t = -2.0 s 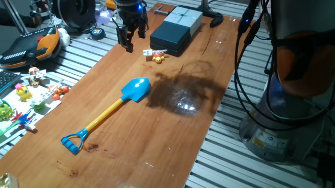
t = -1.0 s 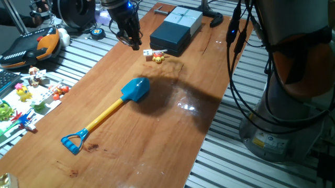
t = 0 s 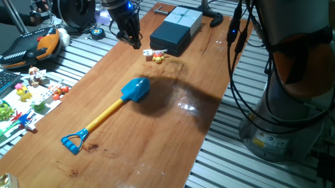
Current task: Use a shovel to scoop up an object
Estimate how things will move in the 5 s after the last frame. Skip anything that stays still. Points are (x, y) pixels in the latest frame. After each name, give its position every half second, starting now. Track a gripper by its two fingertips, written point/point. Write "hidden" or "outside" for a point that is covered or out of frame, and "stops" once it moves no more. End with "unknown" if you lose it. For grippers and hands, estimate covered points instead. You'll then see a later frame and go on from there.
gripper: (138, 49)/(138, 49) (138, 49)/(138, 49) (138, 49)/(138, 49) (136, 52)/(136, 52) (125, 69)/(126, 69) (116, 77)/(116, 77) (112, 86)/(112, 86) (111, 87)/(111, 87) (112, 87)/(112, 87) (108, 89)/(108, 89) (104, 96)/(106, 96)

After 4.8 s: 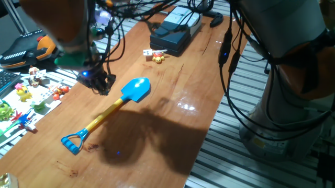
gripper: (106, 94)/(106, 94) (102, 98)/(106, 98) (99, 99)/(108, 101) (98, 102)/(108, 106) (99, 106)/(109, 111) (99, 109)/(110, 114) (101, 111)/(111, 117) (102, 113)/(110, 117) (103, 114)/(110, 117) stops

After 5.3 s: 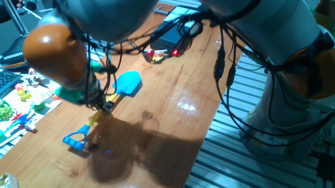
blue and yellow toy shovel: (105, 107) (108, 102) (110, 97) (112, 93) (115, 89) (117, 86) (118, 85) (122, 83) (126, 84) (129, 83) (132, 81)
gripper: (103, 110)/(107, 112) (104, 106)/(108, 108) (110, 99)/(114, 100) (114, 95)/(118, 96) (118, 89)/(122, 90) (118, 89)/(122, 90) (118, 89)/(122, 90) (123, 86)/(127, 87) (126, 87)/(130, 88) (129, 86)/(133, 87) (132, 85)/(136, 86)

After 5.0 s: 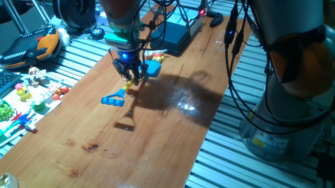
blue and yellow toy shovel: (132, 81) (134, 80) (136, 79) (136, 77) (136, 77) (133, 80) (136, 80) (138, 78) (140, 76) stops
gripper: (132, 85)/(137, 85) (134, 83)/(138, 84) (135, 82)/(139, 82) (135, 80)/(140, 80) (134, 81)/(139, 82) (133, 84)/(137, 85) (136, 83)/(140, 84) (138, 80)/(142, 81) (140, 79)/(144, 80) (141, 79)/(145, 79) (138, 79)/(143, 79)

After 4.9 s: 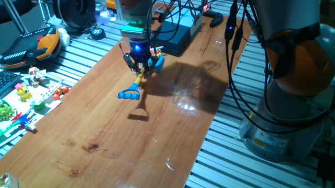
blue and yellow toy shovel: (141, 75) (138, 76) (135, 77) (130, 82) (128, 89) (126, 95) (125, 101) (125, 105) (125, 109) (127, 114) (127, 114)
small red and yellow toy with white tag: (155, 52) (151, 53) (149, 53) (145, 56) (144, 61) (142, 66) (141, 71) (142, 75) stops
gripper: (140, 79)/(145, 79) (137, 79)/(141, 79) (135, 80)/(139, 80) (129, 85)/(134, 86) (125, 90)/(130, 90) (124, 99)/(129, 99) (125, 104)/(129, 104) (125, 107)/(129, 108) (125, 110)/(130, 111) (124, 111)/(131, 112) (124, 107)/(130, 108)

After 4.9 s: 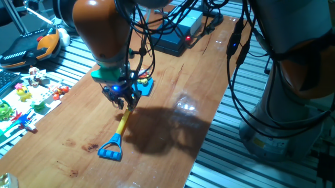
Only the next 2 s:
gripper: (124, 110)/(131, 111) (125, 100)/(129, 101) (127, 89)/(127, 89) (130, 78)/(130, 78) (130, 78)/(130, 78)

